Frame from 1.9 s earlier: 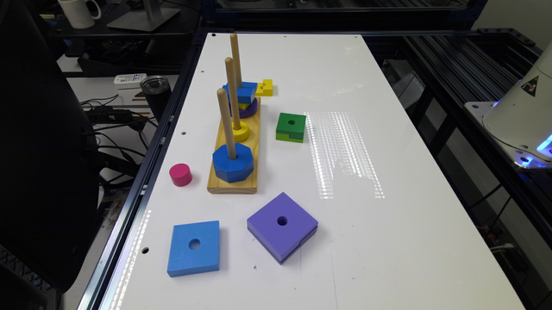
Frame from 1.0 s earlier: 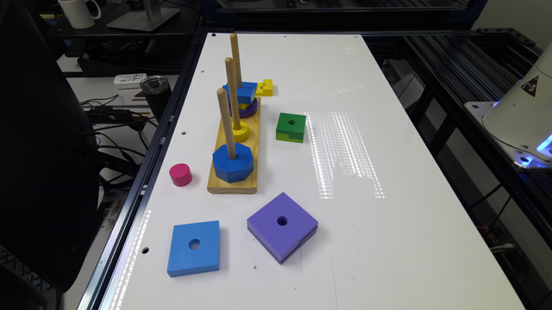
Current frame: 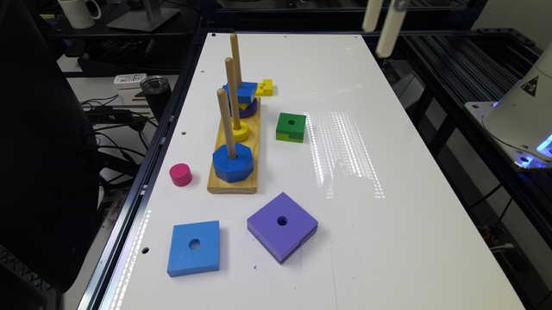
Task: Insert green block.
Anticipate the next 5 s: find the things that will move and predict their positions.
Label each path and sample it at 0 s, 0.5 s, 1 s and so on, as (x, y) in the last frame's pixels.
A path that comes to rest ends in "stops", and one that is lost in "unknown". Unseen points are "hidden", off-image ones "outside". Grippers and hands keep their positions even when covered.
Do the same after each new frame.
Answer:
gripper: (374, 40) (330, 74) (302, 95) (296, 99) (297, 100) (298, 102) (296, 119) (295, 129) (295, 135) stops

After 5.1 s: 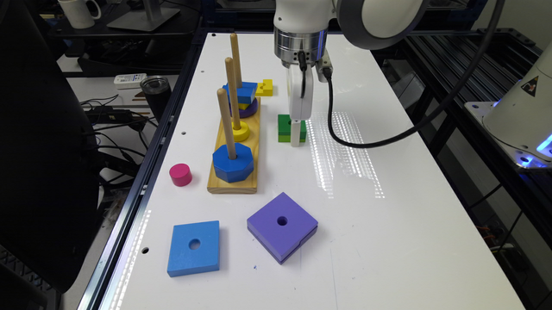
green square block: (292, 128) (292, 128) (292, 128) (291, 126) (291, 115) (292, 98) (297, 70) (301, 42) (302, 22) (301, 17) (301, 15)
gripper: (295, 135) (295, 135) (295, 135) (294, 134) (293, 125) (294, 106) (298, 80) (301, 54) (302, 35) (301, 29) (301, 28)

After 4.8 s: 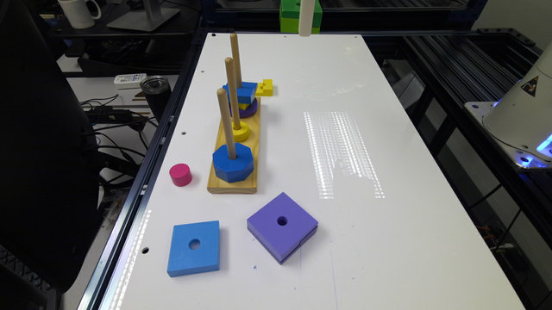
green square block: (301, 15) (301, 15) (301, 17) (300, 20) (294, 27) (282, 36) (268, 47) (255, 56) (248, 61) stops
gripper: (301, 28) (301, 29) (301, 30) (301, 32) (297, 40) (283, 52) (270, 64) (260, 74) (255, 79) stops

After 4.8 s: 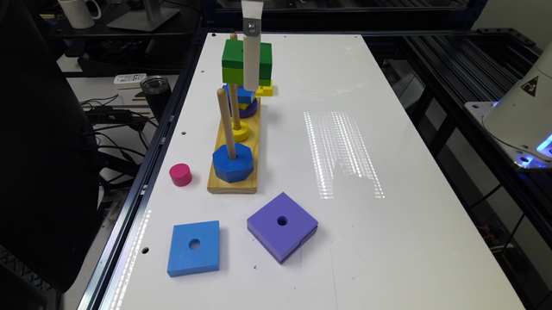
green square block: (247, 62) (246, 61) (245, 60) (244, 59) (242, 59) (240, 60) (240, 59) (240, 59) (239, 58) (235, 58) (226, 62)
gripper: (254, 79) (255, 79) (254, 78) (252, 76) (250, 76) (248, 77) (248, 77) (247, 76) (247, 75) (243, 75) (231, 80)

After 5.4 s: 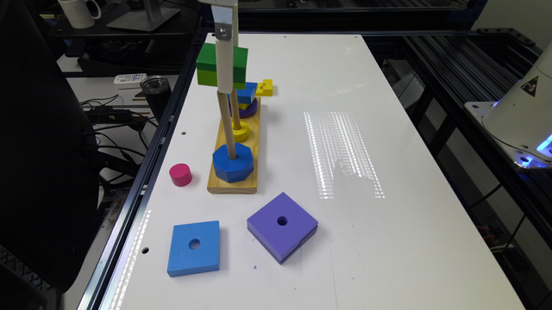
green square block: (222, 66) (223, 68) (223, 75) (223, 75) (223, 77) (223, 79) stops
gripper: (232, 83) (232, 85) (232, 91) (232, 91) (233, 93) (232, 95) stops

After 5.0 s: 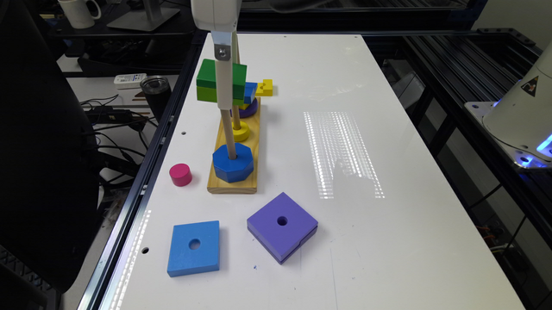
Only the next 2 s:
green square block: (222, 82) (220, 87) (220, 91) (224, 111) (231, 145)

